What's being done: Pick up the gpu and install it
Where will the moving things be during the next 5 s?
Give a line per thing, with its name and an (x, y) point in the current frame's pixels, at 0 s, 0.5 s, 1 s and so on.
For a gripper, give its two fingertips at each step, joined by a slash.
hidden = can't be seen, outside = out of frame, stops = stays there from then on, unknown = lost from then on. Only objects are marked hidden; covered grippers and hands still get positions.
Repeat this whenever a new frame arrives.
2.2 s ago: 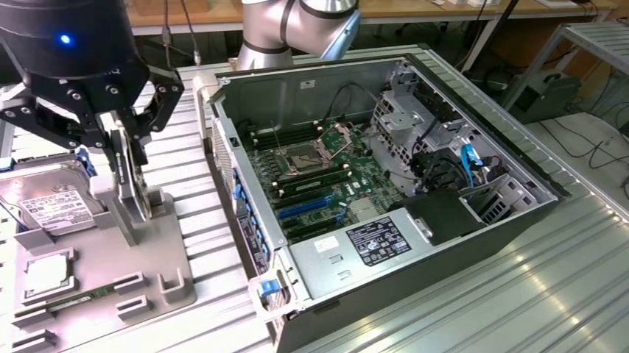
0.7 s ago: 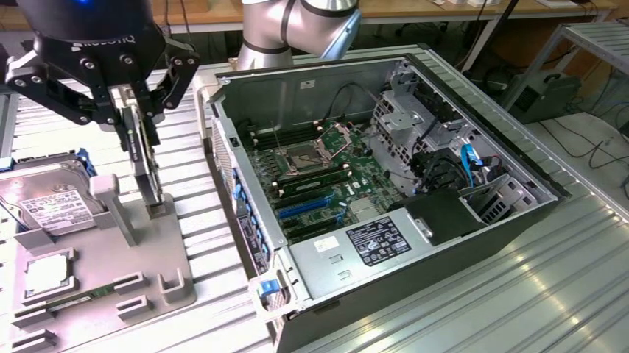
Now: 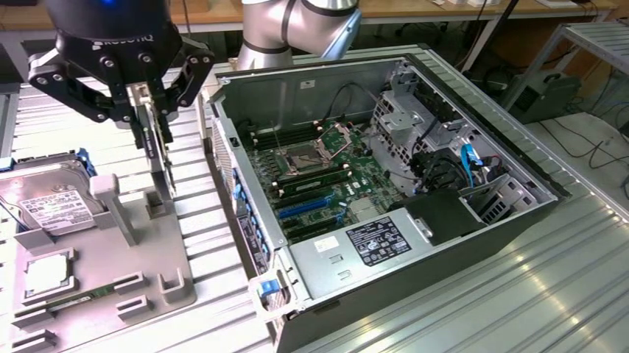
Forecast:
graphics card: (154, 142) (163, 140) (173, 138) (182, 136) (191, 134) (198, 132) (204, 131) (212, 129) (219, 128) (224, 127) (229, 126)
gripper: (166, 136)/(146, 141) (173, 135)/(154, 139) (183, 133)/(164, 137) (190, 132)/(172, 136) (196, 131)/(177, 135) (202, 130)/(184, 134) (208, 129)/(191, 133) (216, 128)/(198, 131) (222, 127)/(204, 130) (226, 126)/(209, 129) (232, 125)/(215, 129)

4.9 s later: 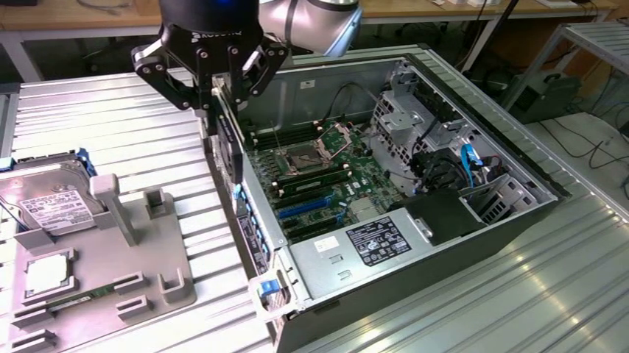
graphics card: (228, 126) (233, 125) (240, 124) (246, 123) (253, 122) (260, 120) (267, 118) (273, 117) (279, 115) (284, 114) (289, 114)
gripper: (231, 125)/(214, 129) (236, 124)/(219, 128) (241, 123)/(225, 127) (247, 122)/(231, 126) (252, 121)/(236, 125) (260, 120)/(244, 123) (267, 119)/(251, 122) (271, 118)/(256, 121) (277, 117)/(262, 120) (282, 116)/(267, 119) (287, 115)/(272, 118)

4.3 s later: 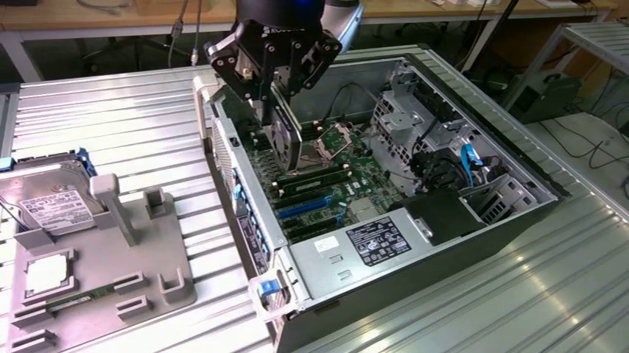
graphics card: (282, 115) (287, 114) (292, 113) (298, 113) (303, 112) (308, 111) (313, 109) (320, 108) (326, 108) (334, 106) (342, 104)
gripper: (280, 116)/(265, 120) (285, 116)/(270, 119) (290, 115)/(275, 118) (295, 114)/(280, 117) (299, 113)/(285, 116) (305, 112)/(291, 115) (309, 111)/(295, 114) (315, 110)/(302, 113) (321, 109)/(308, 112) (329, 108)/(316, 111) (338, 106)/(325, 109)

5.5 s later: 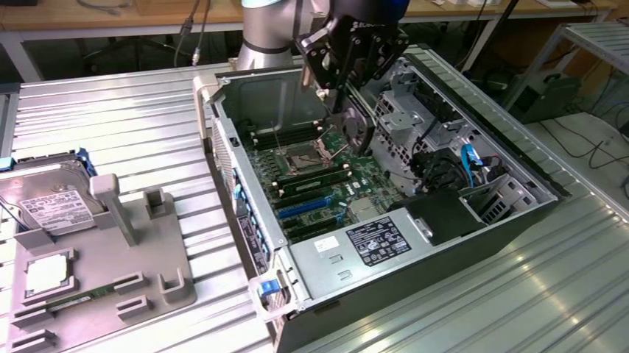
graphics card: (351, 103) (357, 102) (362, 100) (365, 99) (368, 98) (369, 97) (369, 97) (368, 96) (366, 96) (363, 95) (361, 94)
gripper: (347, 105)/(334, 108) (354, 104)/(341, 106) (361, 102)/(349, 104) (368, 101)/(356, 103) stops

